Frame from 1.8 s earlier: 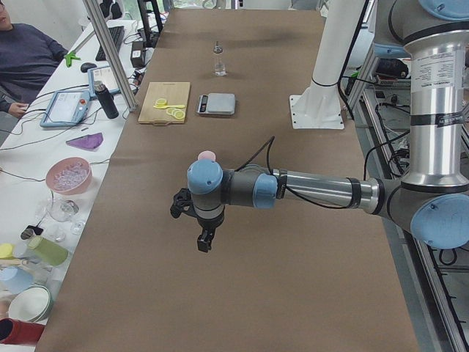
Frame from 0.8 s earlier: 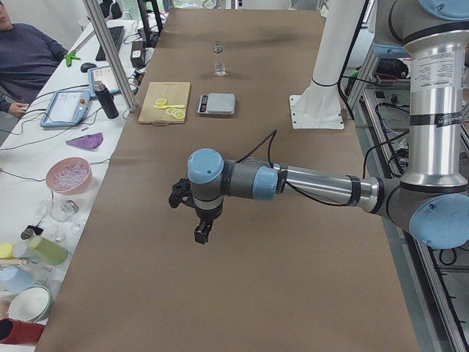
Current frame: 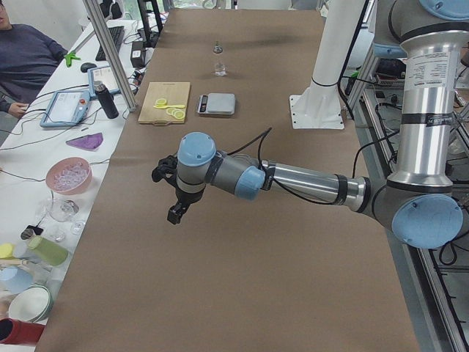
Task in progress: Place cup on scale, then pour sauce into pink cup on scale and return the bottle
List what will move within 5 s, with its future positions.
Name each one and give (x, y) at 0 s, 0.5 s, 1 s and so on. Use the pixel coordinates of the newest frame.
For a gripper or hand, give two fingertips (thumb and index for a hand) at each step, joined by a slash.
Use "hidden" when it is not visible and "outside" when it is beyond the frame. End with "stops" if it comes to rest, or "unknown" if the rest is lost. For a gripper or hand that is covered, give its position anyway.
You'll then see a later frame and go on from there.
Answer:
pink cup: hidden hidden hidden hidden (207, 162) (207, 162) (207, 162) (207, 162) (208, 161) (208, 160) (210, 150)
robot's left gripper: (178, 221)/(195, 201) (169, 209)/(187, 190) (170, 199)/(187, 181) (178, 185)/(189, 165) (183, 168)/(189, 148) (189, 163)/(194, 146) (198, 170)/(204, 154) (203, 169)/(206, 160) (206, 166)/(206, 165) (206, 164)/(206, 164) (205, 158)/(205, 158)
robot's right gripper: (237, 10)/(236, 4) (234, 9)/(233, 2) (231, 9)/(230, 3) (230, 17)/(229, 12) (231, 22)/(231, 17) stops

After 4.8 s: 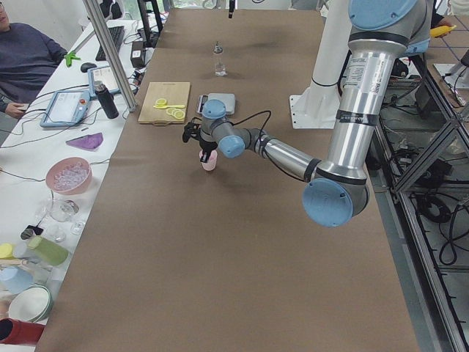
pink cup: (209, 160) (211, 140) (212, 119) (214, 99) (215, 97) (217, 96) stops
robot's left gripper: (206, 162)/(206, 162) (203, 150)/(203, 149) (205, 121)/(205, 121) (214, 101)/(214, 100) (217, 94)/(217, 93) (217, 93)/(217, 93) (218, 95)/(218, 95) (219, 95)/(219, 95) (219, 96)/(219, 93) (214, 101)/(216, 90) (198, 132)/(206, 120)
robot's right gripper: (231, 23)/(232, 18) (231, 23)/(232, 18) (231, 23)/(232, 18) (231, 23)/(232, 18) (231, 23)/(232, 18) (231, 23)/(232, 18) (231, 23)/(232, 18) (231, 23)/(232, 18) (231, 23)/(232, 18) (231, 23)/(230, 18) (231, 32)/(231, 27)

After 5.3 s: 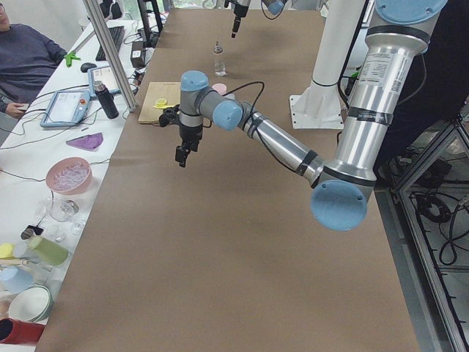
robot's left gripper: (183, 165)/(194, 151) (173, 210)/(182, 191) (171, 209)/(181, 190) (172, 208)/(182, 190) (172, 207)/(182, 188) (174, 206)/(184, 187) stops
robot's right gripper: (234, 41)/(234, 35) (235, 54)/(237, 47) (235, 63)/(236, 54) (231, 68)/(233, 59) (228, 69)/(229, 60) (223, 71)/(224, 63) (221, 72)/(222, 63) (221, 73)/(222, 63) (219, 75)/(220, 66) stops

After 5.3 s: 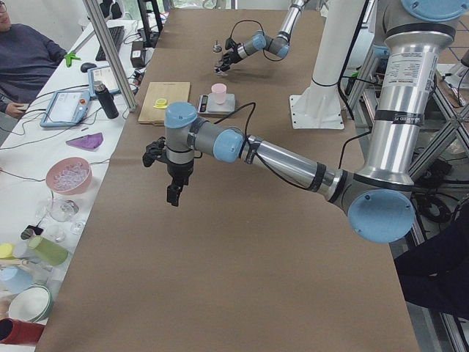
human hand on the left: (25, 105)/(24, 111) (25, 105)/(24, 111) (24, 105)/(23, 111) (32, 96)/(32, 102) (47, 81)/(49, 86) (62, 65)/(65, 70) (70, 58)/(74, 62) stops
robot's left gripper: (175, 205)/(185, 186) (181, 208)/(190, 188) (197, 224)/(203, 201) (211, 246)/(215, 221) (216, 252)/(219, 226) (220, 255)/(223, 229) (224, 259)/(226, 232) (227, 261)/(228, 234) (228, 262)/(229, 235) (229, 263)/(229, 236) (230, 265)/(230, 238)
robot's right gripper: (217, 74)/(218, 68) (216, 72)/(217, 66) (216, 71)/(217, 65) (216, 71)/(216, 64) (214, 68)/(214, 59) (212, 66)/(211, 55) (212, 67)/(212, 56) stops

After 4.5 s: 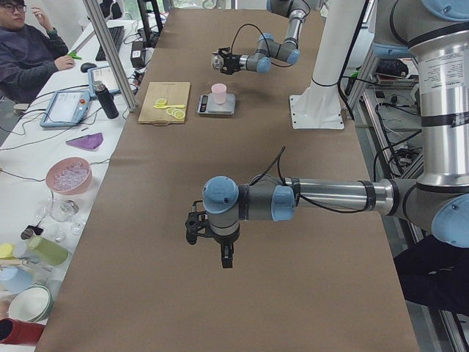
human hand on the right: (34, 14)/(32, 8) (28, 21)/(28, 13) (23, 27)/(25, 18) stops
robot's left gripper: (229, 263)/(229, 236) (230, 265)/(230, 238) (230, 266)/(230, 239) (230, 267)/(230, 240) (231, 269)/(231, 242) (232, 271)/(231, 244) (232, 271)/(232, 244) (233, 272)/(232, 245) stops
robot's right gripper: (215, 68)/(214, 57) (215, 67)/(214, 56) (215, 66)/(214, 55) (215, 65)/(214, 55) (215, 64)/(214, 54) (216, 63)/(214, 53) (215, 62)/(214, 52) (213, 60)/(212, 50) stops

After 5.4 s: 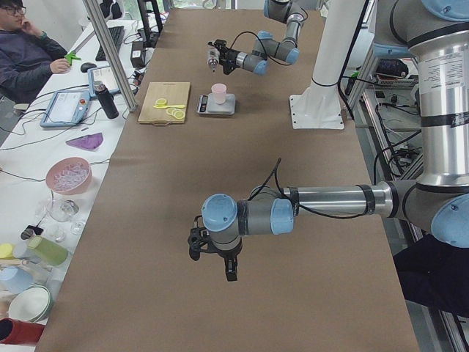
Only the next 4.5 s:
clear glass sauce bottle: (213, 57) (214, 57) (215, 53) (215, 48) (213, 41) (211, 34) (214, 32) (216, 32) (217, 33) (217, 35)
robot's left gripper: (233, 274)/(233, 247) (232, 272)/(232, 245) (233, 266)/(232, 239) (231, 265)/(231, 237) (228, 258)/(227, 231) (223, 249)/(223, 222) (219, 245)/(219, 219) (217, 244)/(217, 217) stops
robot's right gripper: (211, 57)/(210, 47) (211, 58)/(210, 47) (213, 58)/(213, 47) (216, 57)/(215, 46) (216, 61)/(216, 49) (214, 54)/(213, 44) (215, 50)/(214, 41) stops

